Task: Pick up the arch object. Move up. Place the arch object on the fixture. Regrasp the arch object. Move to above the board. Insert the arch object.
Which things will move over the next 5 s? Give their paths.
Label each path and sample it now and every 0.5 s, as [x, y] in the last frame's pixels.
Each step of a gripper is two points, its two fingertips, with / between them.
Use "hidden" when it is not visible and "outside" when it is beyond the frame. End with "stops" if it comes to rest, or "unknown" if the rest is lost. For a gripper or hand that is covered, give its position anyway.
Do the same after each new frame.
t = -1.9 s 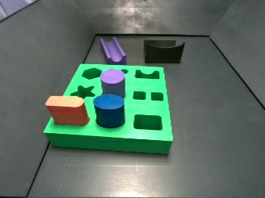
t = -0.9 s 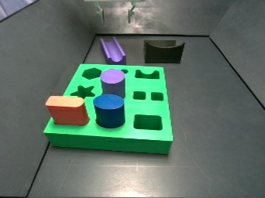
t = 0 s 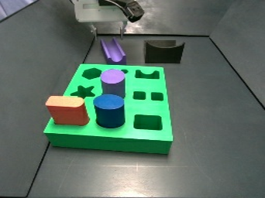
purple arch block: [113, 52] [113, 52] [111, 52] [113, 52] [114, 51] [115, 44] [114, 31] [114, 17] [114, 5] [116, 5] [130, 5]
gripper: [121, 39]/[99, 40] [121, 47]/[99, 48] [116, 49]/[106, 50] [118, 48]/[108, 49] [119, 49]/[109, 49] [119, 41]/[109, 41] [119, 32]/[109, 33] [118, 18]/[108, 19] [117, 2]/[106, 2] [126, 3]/[114, 3] [140, 7]/[127, 7]

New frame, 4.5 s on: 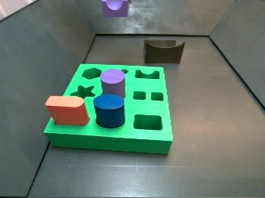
purple arch block: [116, 5] [130, 5] [144, 6] [156, 4] [163, 1] [166, 2] [167, 15] [167, 35] [166, 40] stops
gripper: [126, 3]/[114, 3] [140, 7]/[127, 7] [152, 9]/[139, 10] [160, 3]/[147, 4] [168, 3]/[155, 3] [171, 7]/[159, 7] [168, 31]/[157, 30] [168, 48]/[157, 48] [173, 50]/[153, 50] [178, 38]/[154, 38] [181, 20]/[156, 20]

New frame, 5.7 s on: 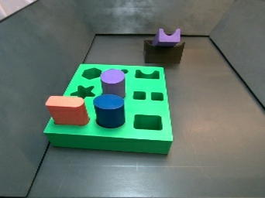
purple arch block: [166, 42] [166, 42] [166, 42] [166, 42] [166, 42] [166, 42] [166, 42] [166, 42] [164, 41] [168, 30] [173, 15]
gripper: outside outside outside outside outside outside outside [184, 23]/[156, 23] [181, 40]/[154, 41] [177, 33]/[165, 33] [185, 11]/[172, 12]

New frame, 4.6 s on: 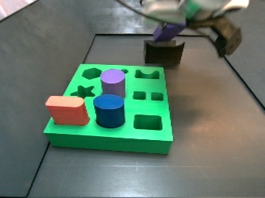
purple arch block: [170, 27] [174, 12] [175, 1] [163, 1] [148, 1] [134, 2] [132, 4] [143, 16] [149, 33] [146, 45] [148, 44]
gripper: [179, 28]/[166, 29] [187, 7]/[173, 8] outside outside outside outside outside outside [162, 17]/[143, 16] [158, 33]/[140, 33] [159, 31]/[141, 31]

